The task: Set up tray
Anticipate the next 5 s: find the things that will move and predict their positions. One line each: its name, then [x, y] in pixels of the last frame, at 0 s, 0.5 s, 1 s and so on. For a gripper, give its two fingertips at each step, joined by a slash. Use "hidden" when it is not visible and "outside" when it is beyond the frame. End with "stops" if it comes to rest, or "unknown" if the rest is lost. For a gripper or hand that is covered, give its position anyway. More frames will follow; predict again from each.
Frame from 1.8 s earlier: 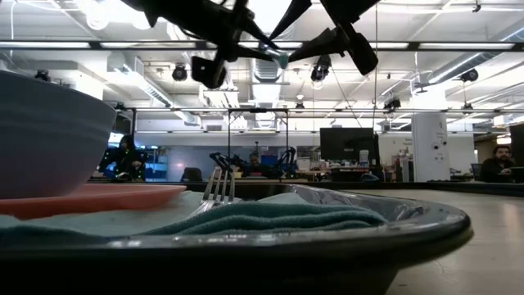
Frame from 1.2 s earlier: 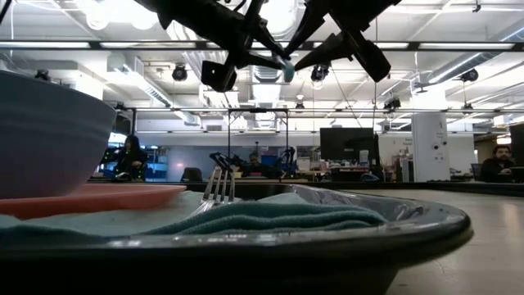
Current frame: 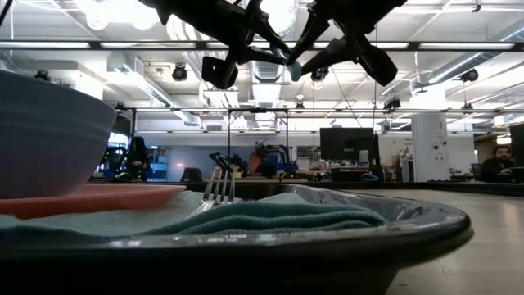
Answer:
knife with teal handle: [290, 66] [290, 68] [290, 65] [272, 20] [190, 86] [229, 126] [269, 167] [286, 188] [289, 204] [298, 206] [303, 206]
light blue bowl: [49, 136] [49, 136] [49, 136] [49, 136] [49, 136] [49, 136] [49, 136] [49, 136] [50, 136] [57, 137] [60, 137]
orange plate: [82, 199] [82, 199] [82, 199] [82, 199] [82, 199] [82, 199] [82, 199] [82, 199] [84, 199] [90, 200] [93, 201]
metal fork: [211, 203] [211, 203] [211, 203] [211, 203] [211, 203] [211, 203] [211, 203] [211, 203] [214, 204] [222, 205] [226, 205]
teal cloth napkin: [193, 220] [193, 220] [193, 220] [193, 220] [193, 220] [193, 220] [193, 220] [193, 220] [197, 218] [210, 216] [216, 215]
robot's left gripper: [289, 60]/[291, 55] [288, 62]/[292, 54] [257, 72]/[261, 64] [198, 58]/[200, 51] [159, 67]/[160, 58] [164, 74]/[165, 66] [171, 76]/[173, 67] stops
robot's right gripper: [288, 69]/[295, 76] [290, 71]/[292, 73] [291, 67]/[293, 69] [274, 2]/[276, 4] [183, 57]/[185, 63] [270, 101]/[275, 108] [287, 171]/[291, 176] [287, 199]/[291, 204] [289, 199]/[317, 229] [304, 192]/[318, 207] [359, 115]/[369, 122]

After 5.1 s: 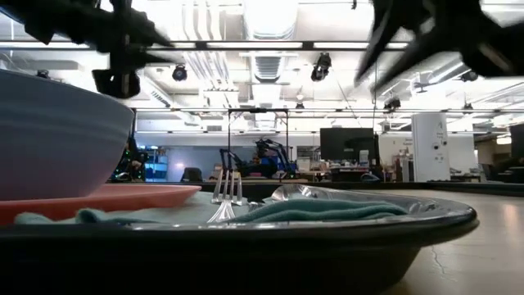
robot's left gripper: [174, 62]/[175, 52] outside outside outside outside [138, 12]/[132, 3] [125, 24]/[120, 15] [132, 67]/[128, 59] [130, 85]/[126, 77] [119, 64]/[113, 55] [113, 59]/[107, 51]
robot's right gripper: [358, 91]/[368, 98] outside outside outside [352, 2]/[350, 11] [383, 35]/[381, 43] [403, 51]/[400, 57] [407, 57]/[403, 64] [408, 55]/[404, 62] [418, 26]/[414, 33] [419, 25]/[414, 34]

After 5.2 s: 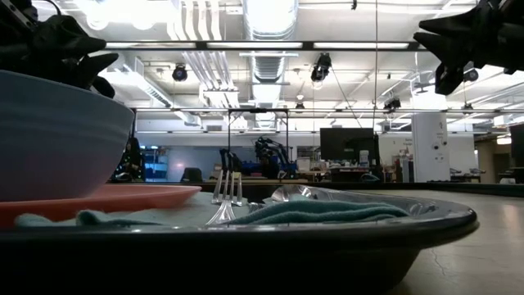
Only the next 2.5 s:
robot's left gripper: [113, 62]/[107, 53] [116, 80]/[110, 72] [116, 105]/[111, 98] [113, 128]/[109, 121] [110, 142]/[106, 135] [110, 143]/[106, 136]

